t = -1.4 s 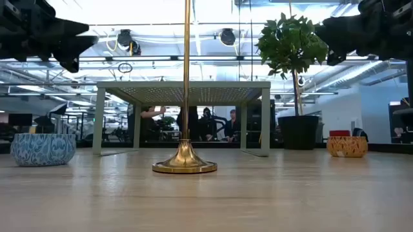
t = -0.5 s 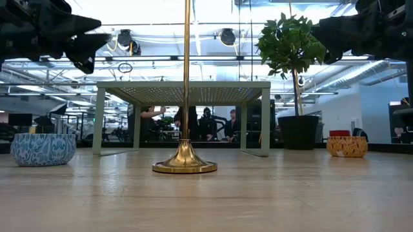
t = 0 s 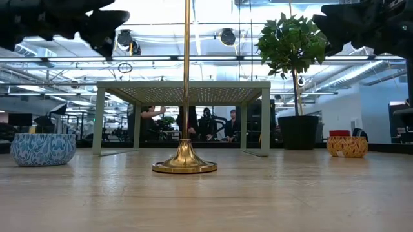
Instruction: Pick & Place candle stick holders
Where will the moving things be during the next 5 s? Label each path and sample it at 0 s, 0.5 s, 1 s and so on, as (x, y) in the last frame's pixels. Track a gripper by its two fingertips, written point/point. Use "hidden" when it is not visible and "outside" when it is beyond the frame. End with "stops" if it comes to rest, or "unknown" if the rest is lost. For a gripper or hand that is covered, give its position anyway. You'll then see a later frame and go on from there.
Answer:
tall brass candlestick holder: (186, 87) (186, 87) (186, 87) (189, 83) (186, 56) (169, 34) (151, 40) (146, 47) (147, 49) stops
robot's left gripper: (129, 13)/outside (179, 20)/(168, 2) (201, 33)/(196, 18) (201, 29)/(201, 28) outside outside (151, 15)/(152, 15) (150, 41)/(151, 40) (151, 42)/(152, 41) (148, 45)/(153, 42) (138, 50)/(142, 46)
robot's right gripper: (321, 19)/(313, 26) (319, 26)/(311, 32) stops

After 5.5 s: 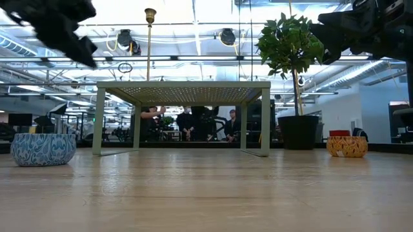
short brass candlestick holder: hidden hidden hidden hidden hidden (13, 27) (108, 17) (172, 23) (183, 43) (188, 57) (187, 62)
robot's left gripper: (94, 69)/(84, 62) (25, 38)/outside outside outside outside outside outside outside (201, 40)/(202, 40) (195, 57)/(196, 57) (194, 61)/(195, 61)
robot's right gripper: (318, 28)/(311, 35) (319, 28)/(311, 35) (327, 20)/(317, 28) (326, 19)/(316, 27) (327, 14)/(317, 22) (327, 14)/(317, 22) (314, 30)/(307, 37) (312, 36)/(305, 44) stops

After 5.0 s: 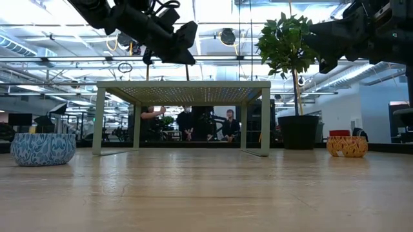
robot's left gripper: (194, 61)/(195, 61) (193, 61)/(194, 61) (191, 65)/(192, 64) (190, 65)/(195, 63) (185, 66)/(192, 64) (180, 66)/(188, 64) (177, 53)/(184, 50) (165, 15)/(166, 7) (157, 6)/outside (155, 11)/(155, 3) (155, 12)/(154, 4)
robot's right gripper: (312, 37)/(305, 45) (312, 37)/(305, 45) (312, 37)/(305, 45) (312, 37)/(305, 45) (325, 29)/(315, 37) (325, 29)/(315, 37) (362, 17)/(343, 28) outside/(380, 9) outside outside outside

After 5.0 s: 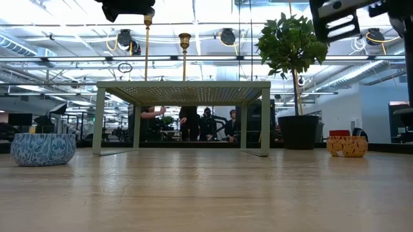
tall brass candlestick holder: hidden (383, 63) (295, 44) (225, 31) (227, 39) (228, 47) stops
robot's left gripper: (155, 12)/(154, 4) (155, 12)/(154, 3) (155, 12)/(154, 3) (155, 10)/(155, 1) (155, 10)/(155, 1) (155, 10)/(155, 2) (150, 20)/(149, 14) (136, 37)/(131, 24) (81, 83)/(62, 73) (56, 127)/(34, 127) (49, 145)/(31, 150)
robot's right gripper: outside outside outside (228, 0)/(228, 0) (225, 39)/(225, 39) (225, 42)/(226, 43) (224, 44)/(228, 46) (227, 53)/(233, 56) (232, 62)/(239, 64) (230, 59)/(236, 61) (230, 58)/(235, 60)

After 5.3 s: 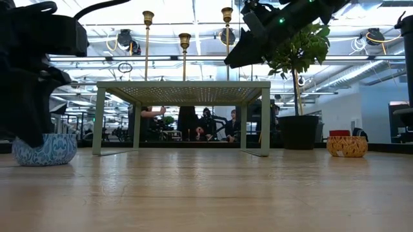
blue patterned candle tin: (45, 150) (81, 113) (117, 77) (137, 61) (130, 75) stops
robot's left gripper: (48, 145)/(42, 147) (50, 135)/(50, 135) (133, 42)/(133, 42) (143, 65)/(144, 64) (138, 72)/(139, 71) (138, 72)/(140, 70) (138, 67)/(141, 63) (158, 36)/(158, 30) (165, 40)/(165, 35) (169, 40)/(169, 35) (169, 40)/(169, 34)
robot's right gripper: (230, 57)/(235, 60) (230, 57)/(235, 60) (230, 54)/(234, 57) (230, 51)/(233, 55) (230, 51)/(233, 55) (230, 51)/(233, 55) (243, 43)/(243, 48) (305, 54)/(294, 60) (330, 102)/(329, 99) (342, 117)/(341, 115) (345, 127)/(344, 124)

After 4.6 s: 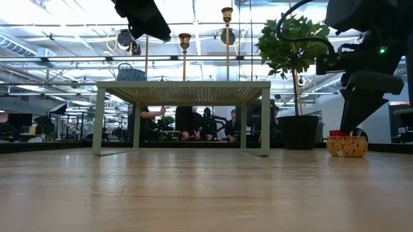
orange patterned candle tin: (347, 147) (347, 147) (323, 107) (292, 57) (233, 37) (204, 61) (192, 70) (194, 73) stops
robot's left gripper: (169, 40)/(169, 35) (169, 40)/(169, 34) (169, 40)/(169, 34) (168, 38)/(167, 32) (161, 15)/(159, 8) (157, 4)/outside stops
robot's right gripper: (341, 117)/(340, 114) (345, 127)/(344, 125) (346, 124)/(346, 124) (292, 41)/(292, 41) (237, 15)/(237, 15) (208, 54)/(208, 54) (198, 61)/(198, 61) (197, 63)/(197, 63) (199, 65)/(200, 66) (199, 65)/(200, 66) (199, 59)/(201, 63)

